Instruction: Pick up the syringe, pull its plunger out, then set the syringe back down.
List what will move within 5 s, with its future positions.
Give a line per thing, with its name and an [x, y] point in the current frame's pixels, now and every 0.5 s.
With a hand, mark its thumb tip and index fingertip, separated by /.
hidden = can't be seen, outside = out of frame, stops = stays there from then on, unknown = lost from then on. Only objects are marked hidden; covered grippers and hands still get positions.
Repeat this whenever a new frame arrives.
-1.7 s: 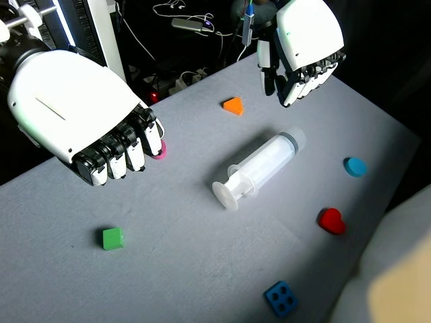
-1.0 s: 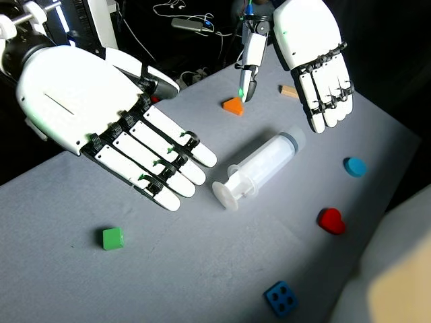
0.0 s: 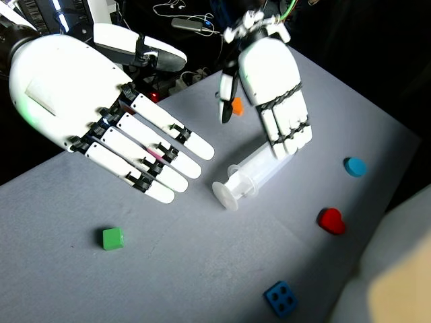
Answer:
large clear plastic syringe: [259, 168] [259, 168] [259, 168] [259, 168] [259, 168] [259, 167] [258, 166] [257, 166] [248, 168] [248, 167] [261, 162]
left robot hand: [185, 63]/[213, 155] [186, 67]/[220, 151] [187, 71]/[226, 147] [188, 70]/[226, 146] [187, 70]/[226, 146] [187, 71]/[225, 146] [186, 73]/[225, 146] [185, 75]/[224, 146] [184, 79]/[220, 156] [182, 86]/[215, 169] [177, 99]/[209, 189]
right robot hand: [224, 123]/[281, 159] [226, 136]/[283, 168] [228, 149]/[284, 177] [230, 159]/[286, 188] [232, 166]/[287, 194] [235, 168]/[285, 194] [236, 167]/[280, 194] [237, 166]/[275, 193] [229, 165]/[265, 194] [228, 163]/[263, 193] [237, 160]/[274, 189]

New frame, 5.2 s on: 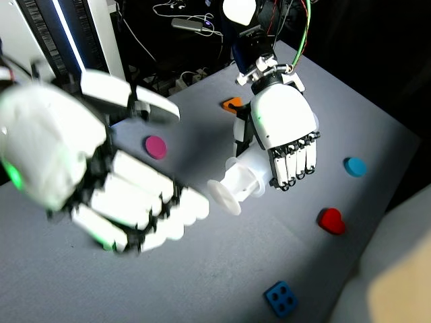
large clear plastic syringe: [263, 159] [262, 155] [262, 155] [265, 154] [267, 153] [268, 153] [266, 153] [262, 153] [255, 155] [247, 157] [239, 163]
left robot hand: [179, 117]/[208, 211] [194, 134]/[239, 210] [201, 140]/[252, 199] [213, 151]/[263, 203] [224, 161]/[273, 208] [228, 168]/[276, 211] [227, 173]/[276, 211] [224, 173]/[262, 203] [217, 171]/[249, 202] [209, 171]/[241, 205] [195, 181]/[227, 215]
right robot hand: [239, 158]/[275, 187] [238, 153]/[272, 185] [238, 152]/[272, 184] [241, 153]/[275, 185] [243, 153]/[277, 185] [243, 154]/[277, 185] [241, 154]/[276, 184] [238, 153]/[272, 184] [233, 152]/[265, 186] [226, 151]/[259, 187] [227, 152]/[259, 187]

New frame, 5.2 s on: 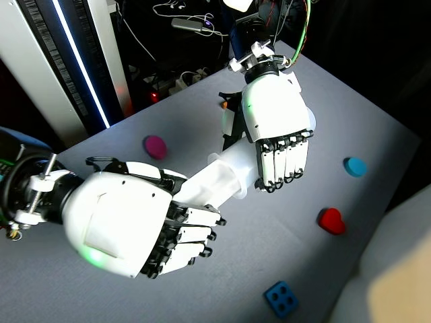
large clear plastic syringe: [236, 166] [228, 170] [223, 174] [215, 178] [210, 183] [211, 186] [213, 186] [214, 186] [215, 186] [215, 189] [214, 193]
left robot hand: [189, 186]/[221, 220] [180, 194]/[213, 228] [172, 202]/[205, 236] [163, 208]/[196, 244] [151, 220]/[187, 259] [146, 231]/[191, 272] [151, 210]/[203, 265] [158, 169]/[216, 246] [166, 129]/[228, 227] [182, 109]/[249, 203] [201, 95]/[272, 178]
right robot hand: [228, 152]/[260, 187] [229, 153]/[262, 186] [229, 153]/[263, 186] [229, 152]/[262, 186] [229, 152]/[263, 185] [232, 151]/[267, 184] [234, 150]/[269, 182] [235, 150]/[269, 181] [236, 149]/[269, 180] [236, 154]/[267, 187] [236, 160]/[265, 196]

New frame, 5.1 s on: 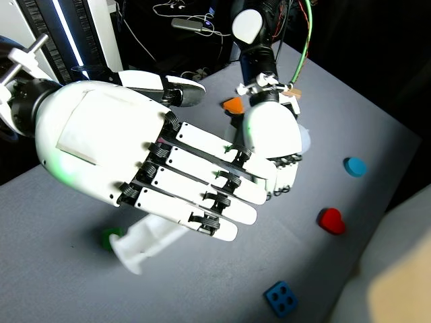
large clear plastic syringe: [214, 194] [215, 193] [216, 192] [216, 192] [214, 191] [212, 191] [207, 195] [201, 200] stops
left robot hand: [205, 92]/[276, 173] [205, 91]/[277, 172] [206, 91]/[278, 171] [206, 90]/[279, 170] [207, 89]/[279, 169] [207, 88]/[279, 168] [208, 88]/[279, 168] [208, 89]/[280, 168] [199, 94]/[264, 168] [177, 107]/[223, 165] [155, 119]/[181, 161]
right robot hand: [236, 161]/[264, 198] [236, 163]/[263, 198] [236, 165]/[261, 198] [235, 166]/[260, 198] [232, 166]/[257, 198] [230, 166]/[254, 198] [224, 169]/[252, 208] [219, 169]/[247, 217] [226, 165]/[254, 209] [241, 157]/[268, 190] [257, 150]/[281, 172]

